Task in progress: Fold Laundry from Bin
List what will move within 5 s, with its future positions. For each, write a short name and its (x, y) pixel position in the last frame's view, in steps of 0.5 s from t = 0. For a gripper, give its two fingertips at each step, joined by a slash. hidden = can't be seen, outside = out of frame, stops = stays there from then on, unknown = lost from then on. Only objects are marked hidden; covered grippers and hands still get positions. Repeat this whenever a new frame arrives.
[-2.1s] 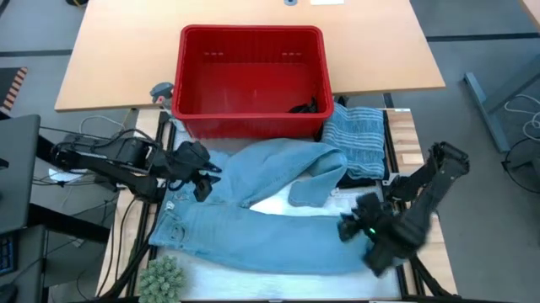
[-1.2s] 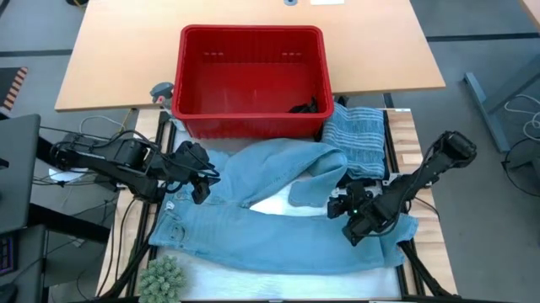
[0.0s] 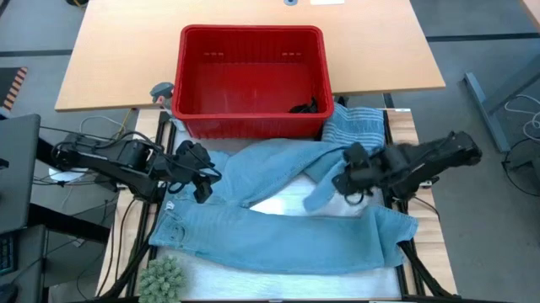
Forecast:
robot's left gripper: (215, 166)/(220, 177) (220, 173)/(225, 186) (220, 174)/(225, 186) (236, 184)/(239, 197) (242, 177)/(246, 189) (255, 189)/(256, 202) (292, 157)/(297, 169) (316, 164)/(318, 177) (317, 157)/(319, 167) (313, 162)/(313, 162) (286, 155)/(286, 155)
robot's right gripper: (346, 167)/(347, 167) (344, 158)/(344, 158) (330, 112)/(330, 112) (303, 174)/(303, 174) (337, 229)/(336, 229) (332, 207)/(332, 207) (332, 206)/(331, 206) (332, 207)/(331, 207) (332, 207)/(331, 207) (331, 207)/(330, 207) (329, 192)/(329, 191)

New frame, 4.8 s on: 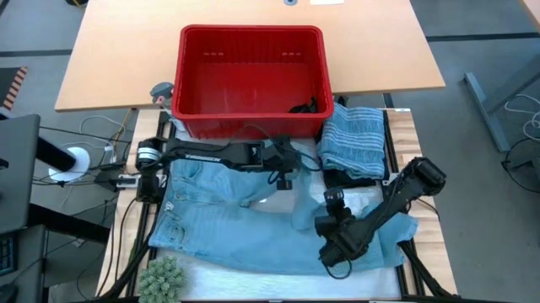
light blue jeans: (266, 210) (264, 210) (267, 209) (269, 207) (271, 205) (273, 203) stops
robot's left gripper: (298, 160)/(298, 160) (272, 153)/(272, 153) (261, 158)/(261, 158) (279, 154)/(279, 154) (282, 165)/(282, 165) (287, 182)/(287, 182) (276, 190)/(276, 190) (267, 200)/(267, 200) (262, 200)/(262, 200) (254, 208)/(254, 208) (238, 197)/(237, 202)
robot's right gripper: (330, 199)/(329, 198) (324, 173)/(325, 173) (318, 126)/(319, 125) (343, 82)/(344, 82) (349, 72)/(349, 71) (361, 64)/(362, 64) (344, 98)/(345, 98) (367, 140)/(369, 140) (377, 149)/(379, 148) (379, 150)/(384, 148) (372, 160)/(383, 157)

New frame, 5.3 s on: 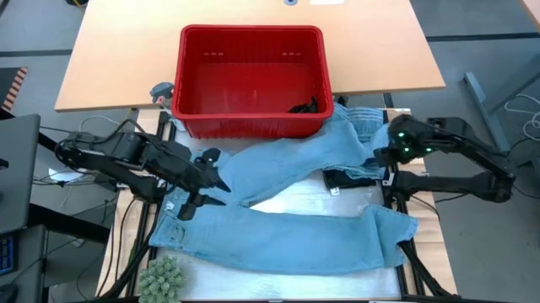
robot's left gripper: (230, 192)/(226, 204) (240, 135)/(242, 149) (239, 115)/(243, 126) (238, 113)/(242, 124) (238, 114)/(242, 125) (238, 114)/(242, 125) (238, 114)/(242, 125) (232, 136)/(237, 146) (190, 140)/(200, 147) (184, 150)/(192, 157) (189, 153)/(197, 160)
robot's right gripper: (375, 162)/(384, 160) (367, 100)/(372, 96) (348, 93)/(355, 87) (347, 118)/(351, 113) (347, 125)/(350, 119) (343, 127)/(345, 122) (347, 124)/(347, 124) (346, 123)/(346, 123) (347, 133)/(347, 132) stops

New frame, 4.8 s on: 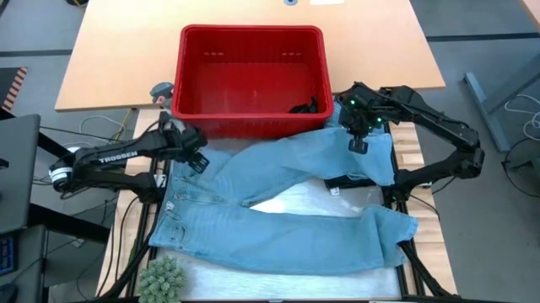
robot's left gripper: (188, 151)/(196, 157) (185, 152)/(193, 159) (188, 158)/(194, 165) (189, 159)/(190, 160) (188, 152)/(188, 153) (181, 151)/(181, 151) (166, 152)/(166, 152) (163, 151)/(164, 151) (163, 139)/(163, 139) (162, 146)/(163, 146) (164, 153)/(164, 153)
robot's right gripper: (347, 132)/(347, 132) (346, 132)/(346, 132) (345, 133)/(345, 132) (345, 133)/(345, 132) (345, 134)/(345, 134) (345, 146)/(345, 146) (357, 144)/(357, 143) (361, 135)/(361, 135) (349, 136)/(349, 136) (343, 157)/(343, 157) (350, 191)/(350, 191)

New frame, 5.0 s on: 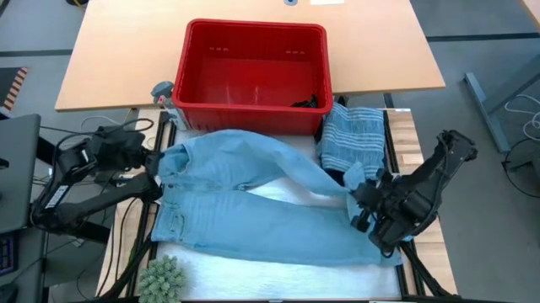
light blue jeans: (268, 203) (268, 206) (266, 207) (266, 209) (267, 214) (269, 218) (268, 217) stops
robot's left gripper: (164, 153)/(164, 153) (162, 164)/(162, 164) (154, 169)/(154, 169) (159, 168)/(159, 168) (155, 175)/(155, 175) (159, 179)/(159, 179) (163, 186)/(163, 186) (161, 167)/(162, 171) (162, 173)/(159, 180) (180, 157)/(179, 166) (183, 150)/(182, 160)
robot's right gripper: (350, 191)/(350, 191) (356, 212)/(356, 212) (351, 204)/(351, 204) (339, 197)/(339, 197) (357, 219)/(357, 219) (373, 227)/(373, 227) (371, 225)/(371, 225) (362, 220)/(362, 220) stops

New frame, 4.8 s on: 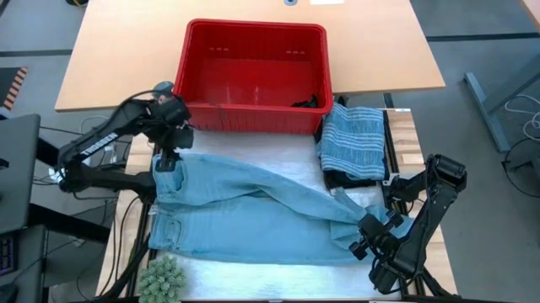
light blue jeans: (265, 215) (265, 215) (265, 215) (265, 215) (265, 214) (266, 215) (267, 216) (272, 222) (275, 228) (277, 230) (278, 232)
robot's left gripper: (182, 149)/(181, 160) (183, 153)/(181, 163) (185, 152)/(183, 164) (180, 150)/(179, 162) (172, 157)/(171, 163) (178, 156)/(178, 157) (180, 164)/(180, 164) (184, 178)/(184, 178) (181, 201)/(181, 201) (168, 208)/(167, 208) (165, 222)/(165, 223)
robot's right gripper: (362, 222)/(362, 221) (362, 222)/(362, 221) (362, 222)/(362, 221) (362, 222)/(362, 221) (362, 222)/(362, 221) (359, 222)/(359, 222) (353, 213)/(353, 212) (358, 221)/(358, 221) (379, 247)/(379, 246) (386, 264)/(386, 263) (387, 262)/(387, 262)

